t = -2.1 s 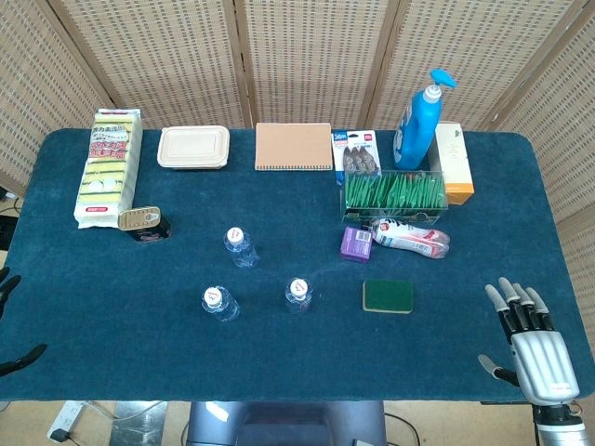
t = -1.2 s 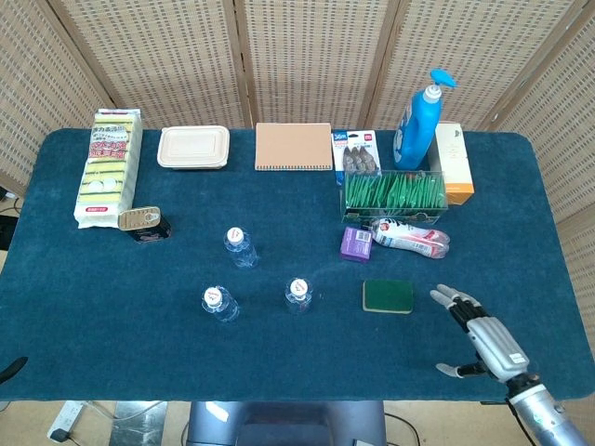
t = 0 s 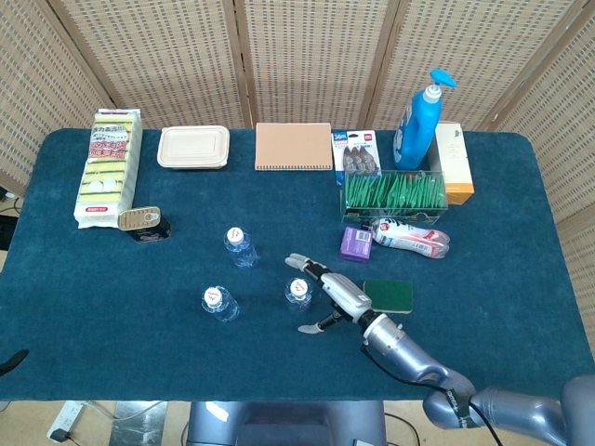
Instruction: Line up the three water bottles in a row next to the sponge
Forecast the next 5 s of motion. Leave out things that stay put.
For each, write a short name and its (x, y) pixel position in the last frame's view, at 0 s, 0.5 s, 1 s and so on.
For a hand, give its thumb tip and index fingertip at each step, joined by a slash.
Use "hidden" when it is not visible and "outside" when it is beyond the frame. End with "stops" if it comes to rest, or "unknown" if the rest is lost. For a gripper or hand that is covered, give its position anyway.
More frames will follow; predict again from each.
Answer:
clear water bottle with white cap: (298, 295) (300, 292) (317, 289) (356, 280) (361, 286) stops
left robot hand: (28, 351)/(0, 285) (27, 348)/(0, 283) (31, 353)/(0, 287) (29, 356)/(0, 290) (30, 358)/(0, 292) (29, 358)/(0, 292) (37, 357)/(11, 287) (56, 351)/(40, 276) (124, 345)/(124, 272) (186, 339)/(192, 268) (218, 332)/(228, 273)
right robot hand: (299, 329)/(286, 260) (293, 309)/(285, 272) (308, 301)/(307, 274) (345, 289)/(347, 263) (351, 295)/(352, 270) (353, 301)/(349, 259) (380, 322)/(375, 261) (441, 363)/(438, 294) (461, 389)/(459, 316) (466, 395)/(466, 320) (469, 395)/(470, 319)

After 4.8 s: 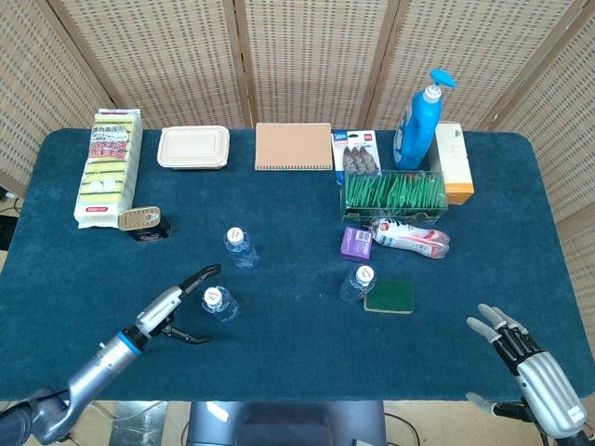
clear water bottle with white cap: (220, 304) (219, 308) (240, 298) (268, 285) (298, 276) (311, 277) (317, 281) stops
left robot hand: (211, 338)/(220, 269) (228, 321)/(240, 279) (250, 309)/(260, 280) (280, 295)/(286, 276) (310, 286)/(315, 267) (323, 287)/(327, 268) (328, 292)/(334, 271) (326, 296)/(334, 245) (316, 299)/(326, 233) (253, 269)/(249, 186) (216, 250)/(205, 178)
right robot hand: (469, 396)/(469, 320) (470, 393)/(472, 318) (470, 395)/(472, 318) (471, 394)/(474, 317) (482, 380)/(493, 306) (498, 364)/(519, 292) (500, 364)/(521, 292) (499, 366)/(520, 293) (496, 370)/(514, 297) (485, 377)/(497, 304) (475, 378)/(483, 306)

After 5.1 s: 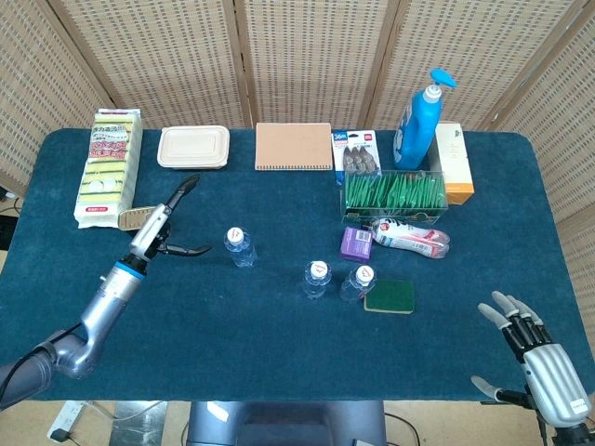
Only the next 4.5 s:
clear water bottle with white cap: (241, 248) (241, 248) (241, 247) (250, 258) (265, 275) (276, 276) stops
left robot hand: (211, 247)/(198, 178) (234, 269)/(229, 208) (247, 258)/(250, 217) (257, 269)/(261, 244) (271, 286)/(278, 263) (283, 287)/(290, 266) (282, 283)/(287, 261) (280, 287)/(289, 244) (271, 292)/(276, 236) (231, 288)/(233, 223)

